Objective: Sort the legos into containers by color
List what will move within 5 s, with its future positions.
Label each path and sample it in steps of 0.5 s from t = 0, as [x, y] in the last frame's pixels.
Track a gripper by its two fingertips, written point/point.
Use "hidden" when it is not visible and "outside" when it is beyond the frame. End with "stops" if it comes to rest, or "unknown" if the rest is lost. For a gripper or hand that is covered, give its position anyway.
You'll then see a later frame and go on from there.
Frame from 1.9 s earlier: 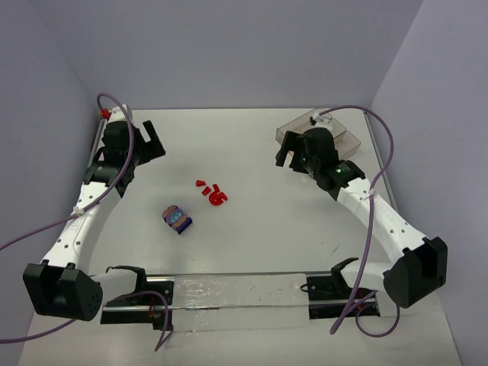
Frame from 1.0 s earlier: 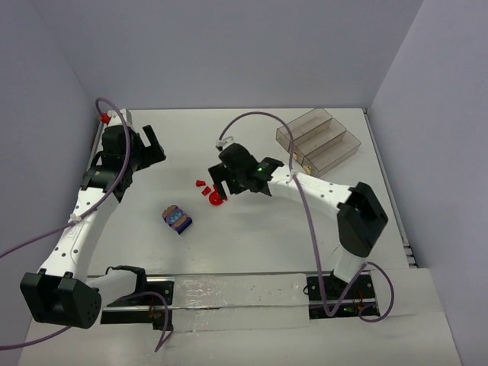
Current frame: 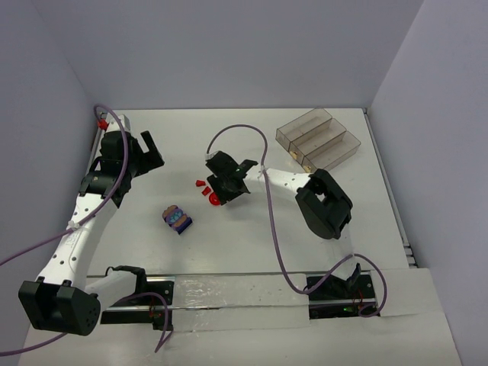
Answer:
small red lego brick: hidden hidden hidden hidden hidden hidden [257, 168] [256, 168] [254, 160] hidden [310, 122]
robot's right gripper: [223, 201]/[233, 195] [223, 200]/[230, 196] [225, 197]/[228, 196] [226, 197]/[227, 196] [247, 180]/[247, 180] [250, 182]/[258, 180] [252, 161]/[273, 161] [251, 169]/[263, 168] [254, 168]/[258, 167] [275, 130]/[279, 131] [307, 121]/[310, 123]

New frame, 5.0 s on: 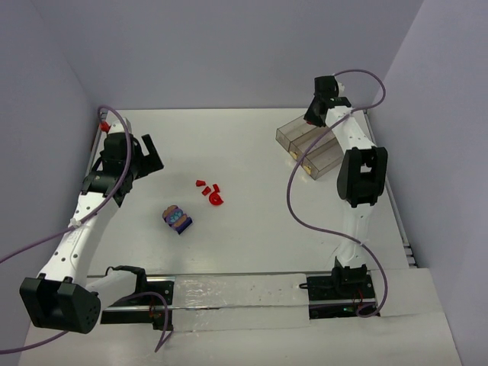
small red lego brick: [310, 122] [303, 120] hidden hidden [294, 133] [294, 133] [294, 133] [294, 133] hidden [294, 133] [292, 135]
round red lego piece: [216, 199] [216, 199] [216, 199] [216, 199] [216, 199] [216, 199] [219, 198] hidden [294, 138] [299, 125] [306, 136]
robot's right gripper: [308, 121]/[312, 123] [299, 119]/[306, 123] [280, 121]/[295, 126] [208, 179]/[226, 171] [208, 199]/[227, 189] [209, 204]/[223, 195] [213, 200]/[222, 195] [232, 164]/[243, 161] [290, 134]/[300, 137] [295, 123]/[304, 126] [291, 123]/[307, 127]

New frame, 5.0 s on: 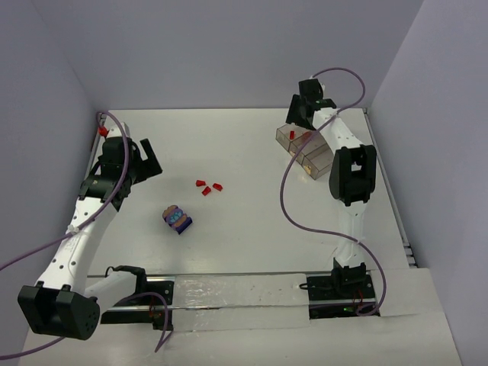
small red lego brick: [217, 187] [217, 187] [217, 187] hidden hidden hidden hidden [302, 125] [300, 126] hidden [288, 143]
robot's right gripper: [291, 123]/[306, 127] [222, 169]/[241, 162] [219, 190]/[232, 181] [217, 189]/[225, 183] [219, 185]/[222, 184] [276, 135]/[279, 136] [299, 123]/[302, 125] [289, 121]/[305, 126] [286, 120]/[302, 125] [280, 128]/[295, 131] [208, 176]/[224, 169]

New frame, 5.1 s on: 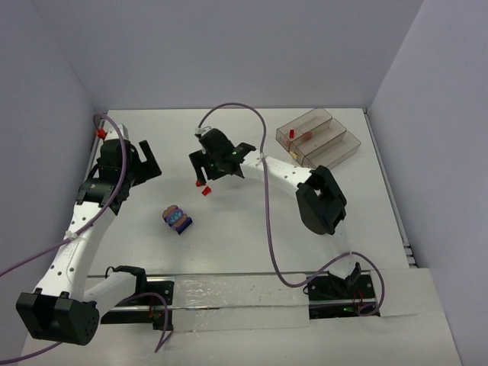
small red lego brick: [206, 191] [206, 191] hidden hidden hidden [209, 190] hidden hidden hidden hidden [304, 128]
robot's right gripper: [200, 179]/[218, 172] [200, 184]/[220, 183] [198, 189]/[217, 188] [207, 191]/[226, 189] [210, 191]/[228, 190] [209, 188]/[226, 187] [215, 189]/[227, 188] [219, 188]/[221, 187] [260, 146]/[263, 147] [308, 126]/[311, 128] [304, 126]/[307, 127]

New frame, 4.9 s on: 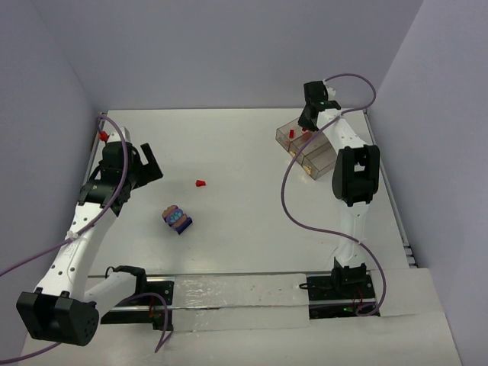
small red lego brick: [305, 128] [300, 126] [296, 127] [295, 132] [287, 135] stops
robot's right gripper: [305, 127]/[308, 128] [294, 122]/[304, 126] [283, 119]/[298, 124] [282, 128]/[299, 133] [284, 130]/[296, 133] [281, 128]/[299, 133] [235, 123]/[258, 117] [204, 162]/[221, 151] [192, 186]/[206, 174] [197, 186]/[206, 179] [202, 182]/[205, 180]

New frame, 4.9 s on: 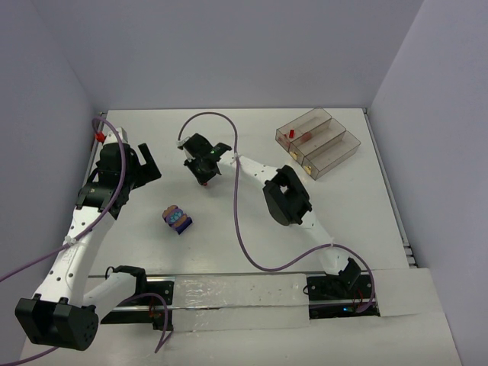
small red lego brick: [204, 183] [226, 159] [291, 132] [300, 130] [289, 139] hidden [289, 139] [289, 139] [289, 139] hidden hidden
purple, brown and blue lego stack: [177, 219] [177, 219] [177, 219] [177, 219] [177, 219] [177, 219] [177, 219] [177, 219] [177, 218] [180, 204] [189, 182]
robot's left gripper: [129, 178]/[156, 168] [129, 178]/[156, 168] [129, 178]/[156, 168] [129, 178]/[155, 168] [128, 178]/[155, 168] [128, 178]/[155, 168] [141, 203]/[163, 189] [161, 221]/[182, 205] [165, 226]/[185, 210] [170, 222]/[185, 211] [183, 178]/[197, 165]
robot's right gripper: [201, 182]/[203, 180] [223, 157]/[226, 156] [291, 128]/[294, 129] [293, 126]/[302, 129] [288, 121]/[303, 126] [241, 133]/[259, 130] [210, 208]/[226, 199] [226, 182]/[246, 177] [234, 181]/[253, 177] [233, 181]/[253, 177] [230, 169]/[249, 167]

